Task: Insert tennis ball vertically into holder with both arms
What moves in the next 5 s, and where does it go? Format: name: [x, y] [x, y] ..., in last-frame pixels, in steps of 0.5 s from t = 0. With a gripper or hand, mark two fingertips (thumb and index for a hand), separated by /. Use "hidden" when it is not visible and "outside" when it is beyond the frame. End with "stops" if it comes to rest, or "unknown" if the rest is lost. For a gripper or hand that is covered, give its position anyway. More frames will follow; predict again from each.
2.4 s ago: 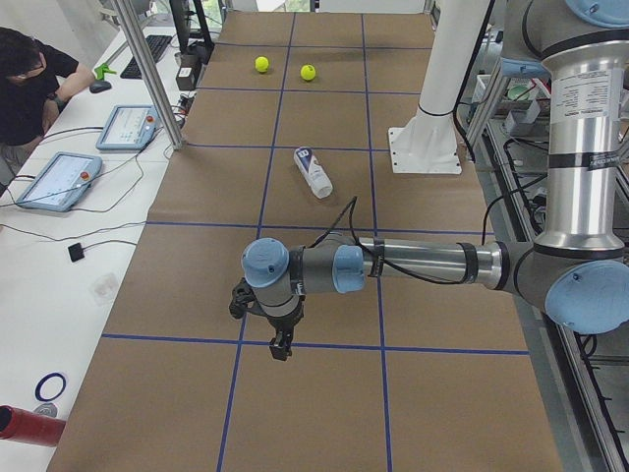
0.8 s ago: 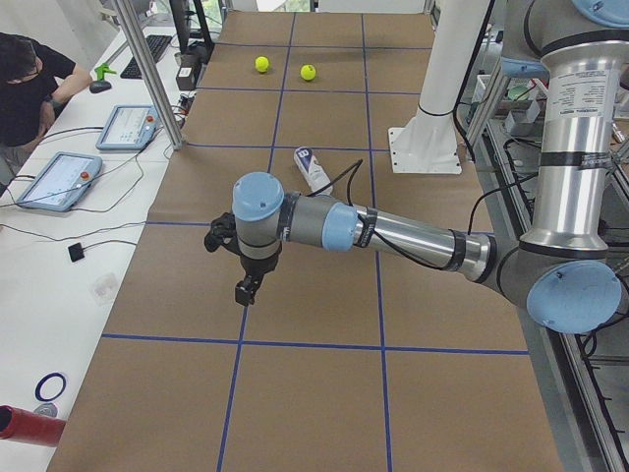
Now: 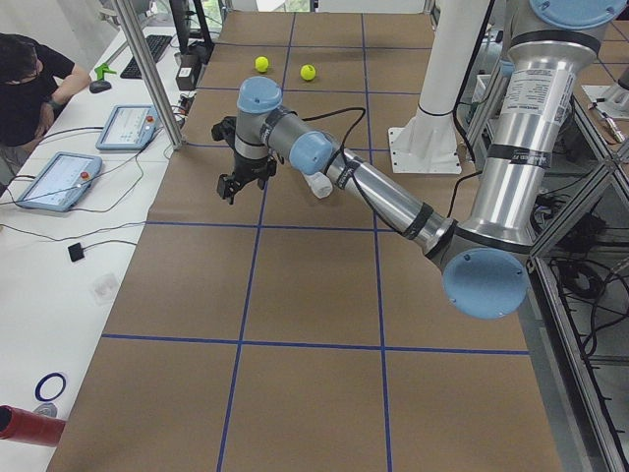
person's hand: [40, 120]/[35, 137] [39, 119]/[34, 134] [38, 120]/[33, 135] [39, 120]/[34, 135] [41, 118]/[39, 133] [44, 116]/[43, 130] stops
robot's left gripper: [232, 202]/[260, 188] [262, 164]/[287, 154] [290, 136]/[312, 127] [299, 139]/[319, 131] [299, 146]/[319, 140] [297, 148]/[317, 143] [293, 151]/[313, 146] [291, 153]/[312, 148] stops

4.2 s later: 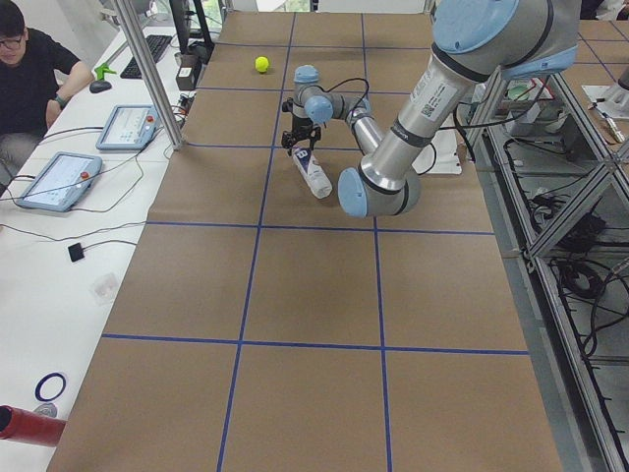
clear tennis ball can: [313, 172] [313, 172] [313, 172] [313, 171] [313, 170] [302, 150] [289, 127] [276, 103] [264, 93] [260, 96] [267, 115]
person's hand: [47, 114]/[47, 128] [47, 114]/[47, 128] [47, 114]/[47, 128] [43, 111]/[41, 123] [35, 105]/[29, 115] [32, 102]/[26, 109] [30, 100]/[23, 105] [29, 97]/[21, 100] stops
robot's left gripper: [291, 155]/[311, 150] [293, 156]/[313, 151] [294, 157]/[314, 152] [295, 158]/[314, 154] [295, 158]/[313, 154] [292, 152]/[308, 148] [277, 122]/[294, 118] [258, 82]/[275, 77] [243, 63]/[258, 54] [245, 82]/[258, 70] [257, 101]/[270, 91]

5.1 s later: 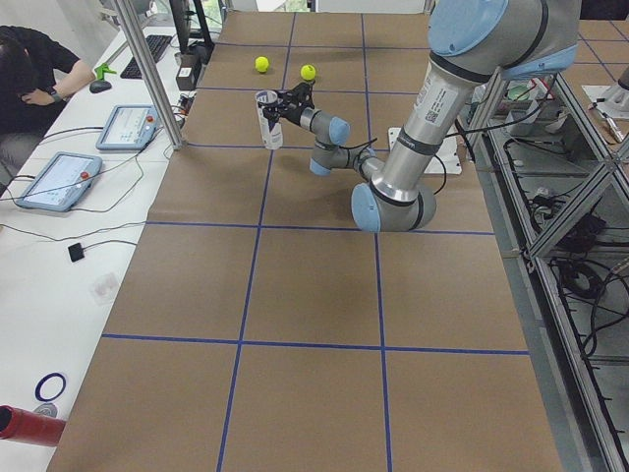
clear tennis ball can: [269, 120] [271, 123] [273, 124] [276, 126] [278, 127] stops
person's hand: [30, 92]/[22, 98] [33, 87]/[25, 91] [33, 84]/[25, 87] stops
robot's left gripper: [259, 103]/[273, 93] [261, 107]/[275, 97] [264, 107]/[277, 97] [267, 110]/[280, 100] [268, 112]/[281, 101] [269, 114]/[285, 101] [271, 95]/[287, 82] [274, 84]/[291, 73] [283, 117]/[302, 105] [292, 141]/[309, 129] [291, 149]/[307, 136]

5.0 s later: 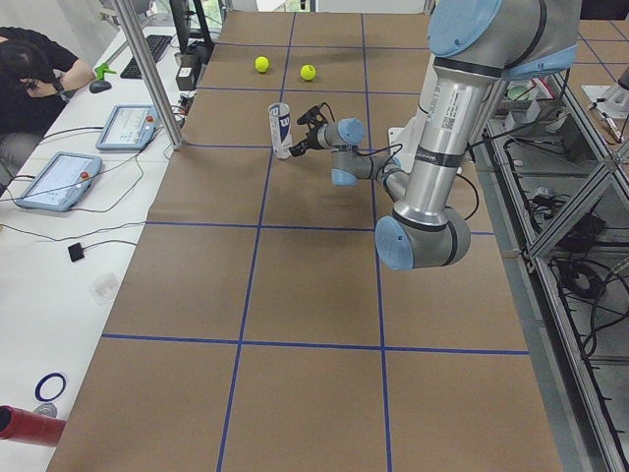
yellow tennis ball: [308, 73] [308, 73] [308, 73] [308, 73] [308, 73] [308, 73] [307, 72] [301, 69] [295, 65] [290, 62] [286, 62]
robot's right gripper: [305, 13]/[304, 5] [303, 24]/[301, 18] [305, 48]/[304, 41] [311, 64]/[310, 56] [313, 71]/[311, 62] [312, 76]/[310, 66] [312, 79]/[309, 69] [311, 79]/[309, 72] [301, 71]/[299, 66] [291, 68]/[290, 64] [286, 68]/[286, 64]

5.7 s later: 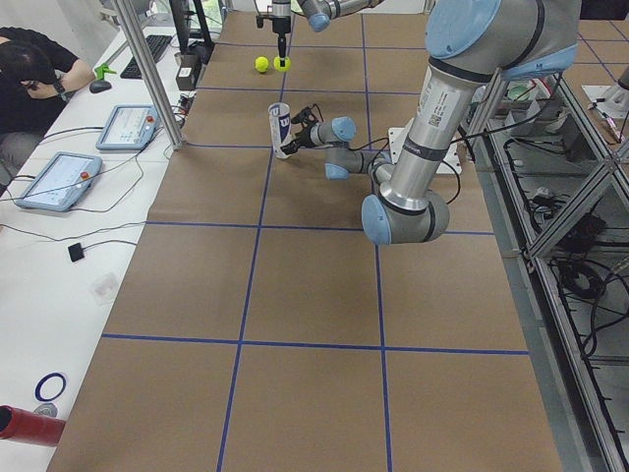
yellow tennis ball: [282, 63] [281, 65] [279, 66] [278, 67] [279, 66] [282, 69] [284, 73] [283, 78] [280, 83] [277, 84] [274, 88]
robot's right gripper: [284, 69]/[284, 66] [283, 74]/[284, 70] [281, 75]/[283, 72] [279, 72]/[281, 70] [281, 72]/[285, 71] [286, 76]/[289, 75] [286, 76]/[289, 75] [282, 84]/[286, 82] [280, 86]/[284, 85] [276, 89]/[280, 87] [268, 94]/[273, 92]

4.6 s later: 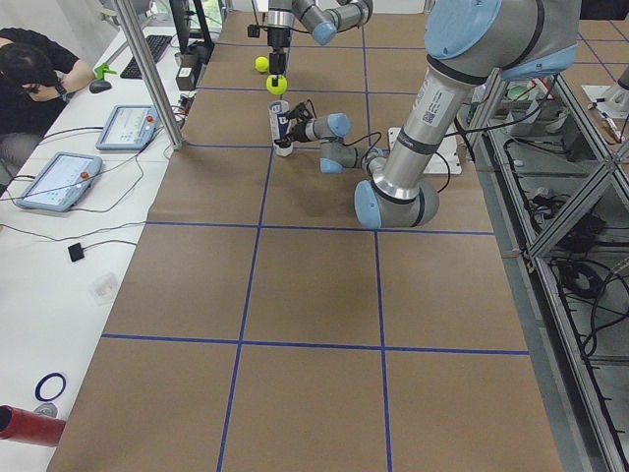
yellow tennis ball: [276, 85] [274, 88] [271, 92] [272, 96] [275, 102] [278, 127] [280, 144] stops
robot's right gripper: [274, 90]/[278, 88] [268, 95]/[272, 92] [269, 97]/[273, 94] [272, 100]/[277, 97] [274, 101]/[279, 98] [273, 99]/[280, 96] [266, 92]/[273, 89] [248, 67]/[253, 63] [244, 45]/[244, 38] [250, 49]/[248, 39] [257, 59]/[254, 48]

